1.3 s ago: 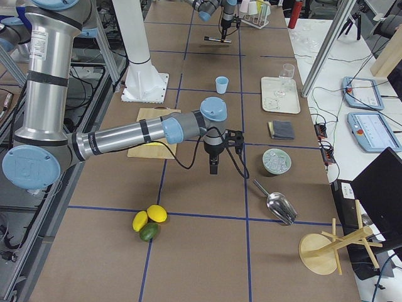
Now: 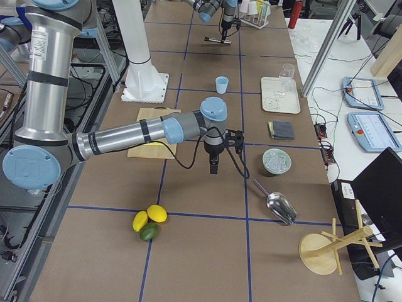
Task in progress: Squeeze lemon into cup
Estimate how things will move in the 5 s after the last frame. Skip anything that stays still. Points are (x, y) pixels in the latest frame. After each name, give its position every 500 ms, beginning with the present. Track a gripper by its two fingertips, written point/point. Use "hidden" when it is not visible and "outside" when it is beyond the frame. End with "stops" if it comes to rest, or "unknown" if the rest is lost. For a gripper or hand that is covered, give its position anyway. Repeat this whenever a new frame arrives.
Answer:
robot's left gripper: (223, 41)/(222, 43) (223, 41)/(223, 43) (223, 41)/(223, 44) (224, 38)/(223, 44) (233, 24)/(231, 30) (236, 2)/(233, 8) outside outside/(224, 0) outside/(222, 0) stops
robot's right gripper: (215, 154)/(214, 173) (215, 154)/(214, 173) (215, 154)/(214, 173) (215, 154)/(214, 172) (215, 154)/(214, 172) (215, 154)/(214, 172) (218, 164)/(217, 184) (216, 175)/(215, 196) (215, 182)/(215, 202) stops

